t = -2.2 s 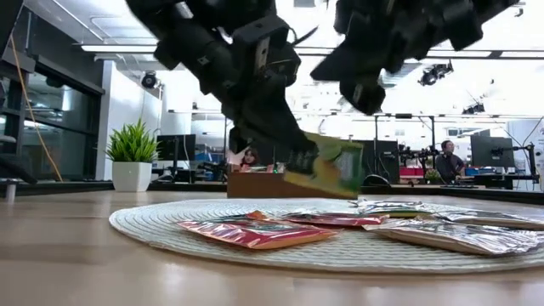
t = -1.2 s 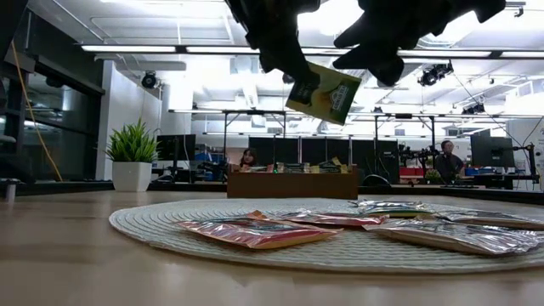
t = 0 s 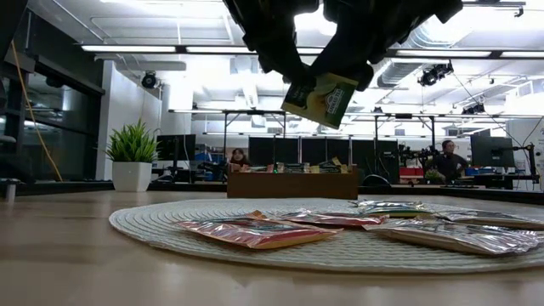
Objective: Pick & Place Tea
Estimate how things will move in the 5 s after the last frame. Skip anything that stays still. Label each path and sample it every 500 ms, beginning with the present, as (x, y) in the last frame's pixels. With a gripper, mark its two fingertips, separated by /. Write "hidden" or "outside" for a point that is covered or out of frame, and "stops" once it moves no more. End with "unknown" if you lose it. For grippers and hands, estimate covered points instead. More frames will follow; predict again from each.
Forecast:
green and yellow tea packet: (320, 99) (329, 109) (343, 128) (350, 133) (346, 127) (340, 139) (335, 150) (332, 160) (333, 168) stops
robot's left gripper: (306, 81)/(306, 81) (305, 83)/(305, 83) (274, 107)/(273, 106) (249, 133)/(247, 131) (262, 125)/(264, 113) (266, 109)/(267, 93) stops
robot's right gripper: (309, 76)/(309, 83) (315, 85)/(315, 85) (333, 115)/(333, 115) (346, 109)/(346, 109) (348, 122)/(348, 122) (333, 136)/(333, 136) (329, 139)/(329, 139) (332, 146)/(332, 146) (334, 153)/(334, 153) stops

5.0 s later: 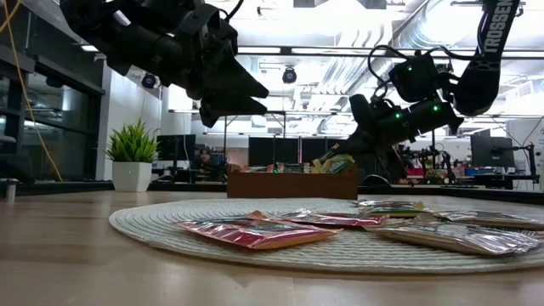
robot's left gripper: (266, 107)/(268, 90) (266, 106)/(267, 90) (266, 106)/(267, 90) (266, 106)/(267, 89) (266, 105)/(266, 88) (290, 119)/(290, 99) (335, 133)/(336, 111) (328, 146)/(334, 127) (322, 159)/(329, 139) (343, 174)/(353, 153) (337, 182)/(349, 164)
robot's right gripper: (335, 153)/(335, 153) (335, 155)/(337, 157) (329, 138)/(333, 145) (323, 113)/(325, 117) (351, 113)/(351, 113) (389, 123)/(389, 123) (414, 174)/(414, 174) (407, 185)/(407, 185) (404, 186)/(405, 186) (404, 182)/(404, 182) (415, 204)/(415, 204)

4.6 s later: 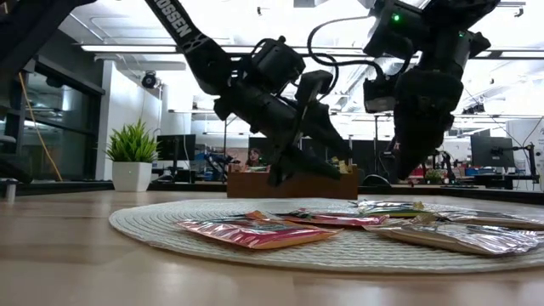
pale pink tea packet: (382, 205) (382, 205) (378, 203) (372, 203) (355, 203) (340, 202) (338, 202) (341, 202) (337, 173) (315, 124) (289, 125)
round white woven placemat: (344, 235) (344, 235) (339, 236) (332, 236) (297, 239) (268, 247) (269, 252) stops
red and orange tea packet: (258, 232) (258, 232) (250, 232) (243, 233) (196, 236) (171, 244) (192, 252) stops
red tea packet: (332, 219) (332, 219) (327, 219) (320, 219) (289, 220) (276, 223) (290, 224) stops
shiny beige tea packet: (459, 236) (459, 236) (453, 237) (446, 237) (411, 239) (408, 245) (440, 247) stops
shiny beige tea packet: (493, 220) (493, 220) (488, 220) (481, 220) (458, 220) (447, 221) (455, 221) stops
shiny green tea packet: (396, 211) (396, 211) (393, 211) (387, 210) (364, 211) (351, 212) (355, 212) stops
robot's left gripper: (343, 175)/(353, 155) (337, 183)/(349, 164) (336, 186)/(349, 167) (328, 194)/(342, 177) (327, 197)/(341, 180) (317, 205)/(333, 189) (323, 198)/(324, 198) (324, 198)/(324, 198) (322, 179)/(322, 179) (300, 120)/(300, 120) (286, 105)/(286, 105)
robot's right gripper: (401, 180)/(401, 180) (413, 204)/(413, 204) (412, 212)/(412, 212) (407, 208)/(407, 208) (386, 217)/(386, 217) (371, 214)/(371, 214) (369, 214)/(369, 214) (366, 187)/(366, 187) (385, 102)/(385, 102) (400, 97)/(400, 97) (399, 99)/(399, 99)

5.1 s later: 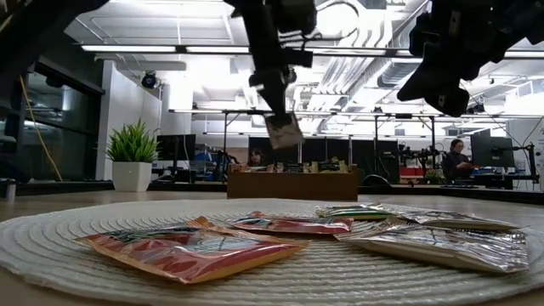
pale pink tea packet: (283, 131) (287, 150) (291, 153) (294, 155) (294, 156) (293, 166) stops
robot's left gripper: (281, 119)/(281, 119) (285, 139)/(285, 139) (290, 145)/(290, 145) (294, 143)/(294, 143) (296, 142)/(294, 144) (292, 142)/(289, 144) (286, 141)/(283, 144) (278, 151)/(277, 151) (284, 147)/(283, 146) (275, 152)/(273, 148) (278, 151)/(278, 147)

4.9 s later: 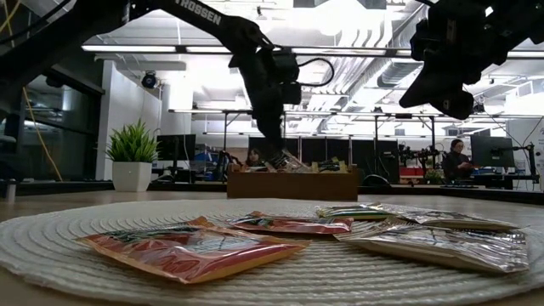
pale pink tea packet: (292, 166) (292, 166) (292, 166) (292, 165) (292, 164) (287, 164) (283, 156) (284, 151) (288, 150) stops
robot's left gripper: (280, 150)/(281, 147) (279, 151)/(280, 146) (280, 159)/(281, 154) (280, 157)/(280, 154) (280, 156)/(280, 156) (274, 157)/(274, 157) (283, 138)/(283, 138) (279, 137)/(279, 137) (275, 137)/(275, 137) (282, 136)/(282, 136) (280, 136)/(280, 136)
robot's right gripper: (401, 106)/(401, 106) (401, 106)/(401, 106) (402, 107)/(402, 107) (401, 108)/(401, 108) (401, 108)/(401, 108) (401, 108)/(401, 108) (400, 108)/(400, 108) (399, 108)/(399, 108) (399, 109)/(399, 109) (355, 96)/(355, 96) (316, 121)/(318, 124)

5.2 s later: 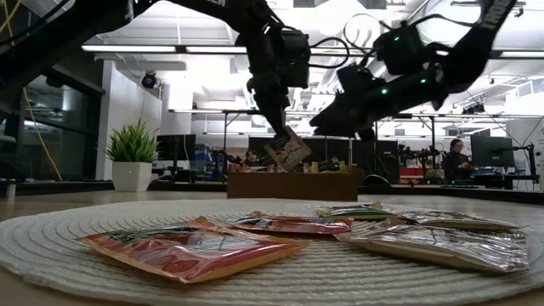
pale pink tea packet: (287, 150) (277, 151) (284, 151) (289, 150) (291, 150) (293, 148) (296, 147) (298, 152) (298, 165) (293, 167) (288, 168)
robot's left gripper: (280, 136)/(280, 136) (267, 139)/(267, 139) (276, 137)/(276, 137) (281, 136)/(281, 136) (279, 137)/(279, 137) (268, 111)/(268, 111) (287, 74)/(287, 74) (300, 68)/(300, 68) (283, 69)/(283, 69) (264, 68)/(264, 68) (246, 71)/(246, 71)
robot's right gripper: (308, 125)/(313, 132) (281, 128)/(285, 134) (287, 136)/(292, 141) (287, 134)/(289, 136) (289, 136)/(289, 136) (288, 130)/(288, 130) (303, 128)/(303, 128) (299, 143)/(299, 143) (299, 147)/(299, 147) (290, 149)/(290, 149) (289, 153)/(290, 154)

